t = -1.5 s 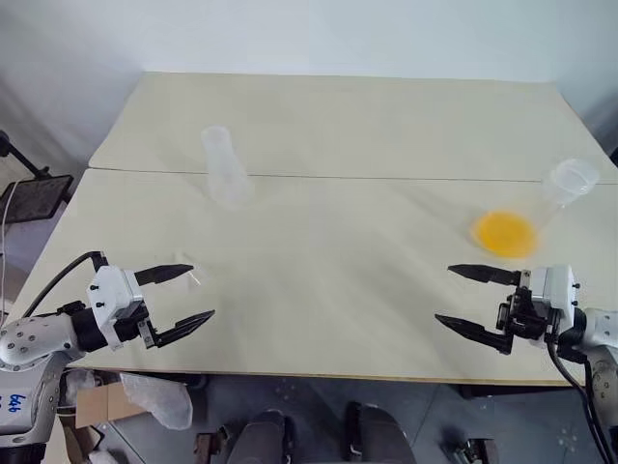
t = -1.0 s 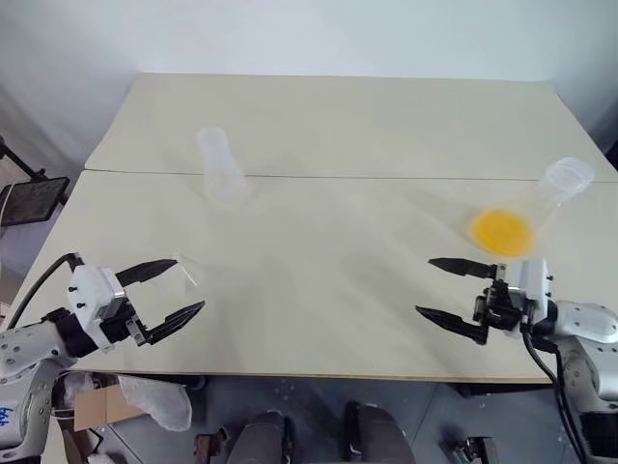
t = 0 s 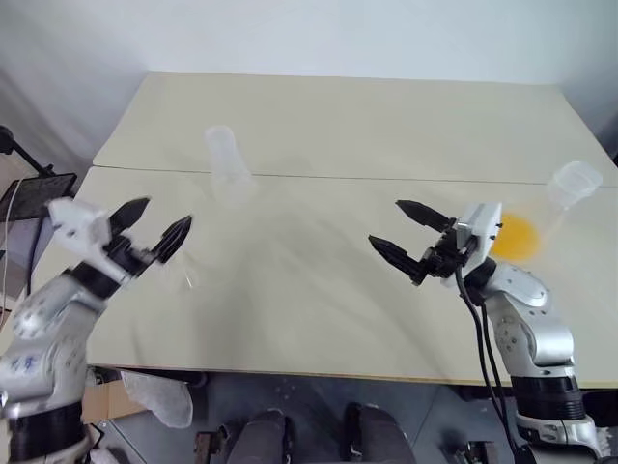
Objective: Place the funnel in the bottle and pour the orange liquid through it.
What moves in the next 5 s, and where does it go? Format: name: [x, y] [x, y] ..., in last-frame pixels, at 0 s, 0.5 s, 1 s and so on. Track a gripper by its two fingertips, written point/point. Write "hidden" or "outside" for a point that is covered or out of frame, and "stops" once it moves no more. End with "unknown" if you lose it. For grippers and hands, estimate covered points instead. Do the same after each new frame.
frosted conical flask: [226, 169] [229, 168] [232, 167] [236, 164] [312, 211] [359, 238] [352, 235] stops
left gripper: [150, 198]/[191, 216] [172, 178]/[210, 191] [194, 158]/[228, 167] [212, 141]/[245, 146] [310, 183]/[327, 203] [372, 210]/[379, 239] [352, 200]/[361, 240] [250, 193]/[269, 232] [193, 229]/[222, 258] [135, 264]/[175, 283] [144, 269]/[174, 278]
right gripper: [396, 202]/[368, 236] [400, 202]/[371, 236] [405, 203]/[373, 236] [409, 201]/[376, 234] [449, 226]/[410, 259] [476, 242]/[434, 273] [461, 236]/[421, 271] [427, 251]/[402, 295] [393, 256]/[379, 307] [359, 262]/[356, 319] [358, 261]/[353, 318]

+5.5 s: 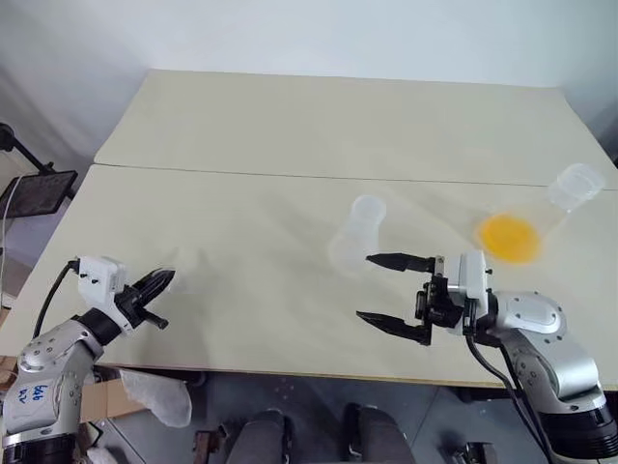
clear funnel: [181, 274] [253, 222] [319, 191] [329, 196] [341, 199] [357, 195] [365, 192] [363, 194] stops
left gripper: [166, 270]/[175, 272] [254, 216]/[259, 223] [321, 191]/[325, 198] [331, 197]/[335, 202] [343, 201]/[347, 205] [365, 194]/[369, 198] [367, 190]/[372, 197] [317, 205]/[323, 227] [267, 219]/[275, 256] [263, 211]/[272, 251] [271, 206]/[280, 249]
right gripper: [366, 257]/[355, 312] [426, 255]/[398, 297] [440, 262]/[405, 301] [436, 259]/[399, 297] [431, 256]/[392, 294] [426, 256]/[387, 293] [440, 261]/[400, 295] [521, 285]/[479, 305] [602, 309]/[559, 316] [614, 272]/[550, 273] [595, 206]/[532, 207]

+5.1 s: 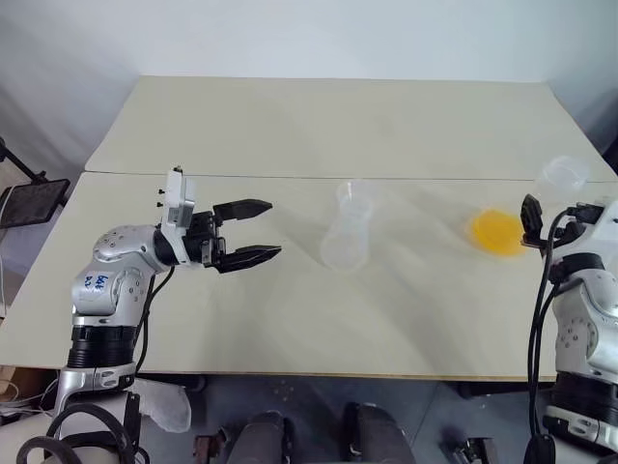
clear plastic carafe: [534, 211] [534, 211] [512, 202] [476, 187] [440, 172] [440, 159] [440, 148] [441, 141] [443, 135] [445, 130] [447, 125]
right gripper: [591, 193]/[528, 194] [588, 179]/[534, 177] [543, 166]/[505, 172] [478, 153]/[447, 175] [413, 139]/[389, 177] [402, 140]/[385, 179] [392, 144]/[382, 181] [386, 146]/[382, 181] [385, 143]/[383, 178] [386, 141]/[385, 175] [387, 139]/[387, 173]

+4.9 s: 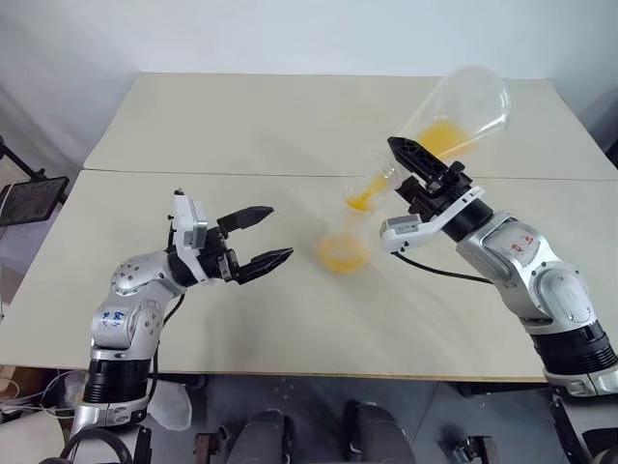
clear plastic carafe: [447, 126] [448, 124] [447, 122] [448, 120] [449, 116] [448, 110] [449, 124] [493, 141] [528, 196] stops
left gripper: [274, 209]/[294, 249] [274, 208]/[294, 249] [273, 205]/[295, 247] [273, 205]/[295, 248] [273, 205]/[294, 248] [272, 207]/[294, 248] [271, 209]/[292, 250] [271, 209]/[292, 250] [276, 206]/[296, 248] [270, 208]/[290, 250] [253, 213]/[273, 257]
right gripper: [387, 139]/[387, 173] [387, 138]/[388, 172] [386, 139]/[387, 173] [385, 139]/[388, 172] [385, 137]/[388, 171] [383, 134]/[388, 167] [404, 124]/[395, 160] [506, 90]/[463, 121] [572, 160]/[528, 159] [576, 158]/[524, 159] [610, 144]/[572, 142]

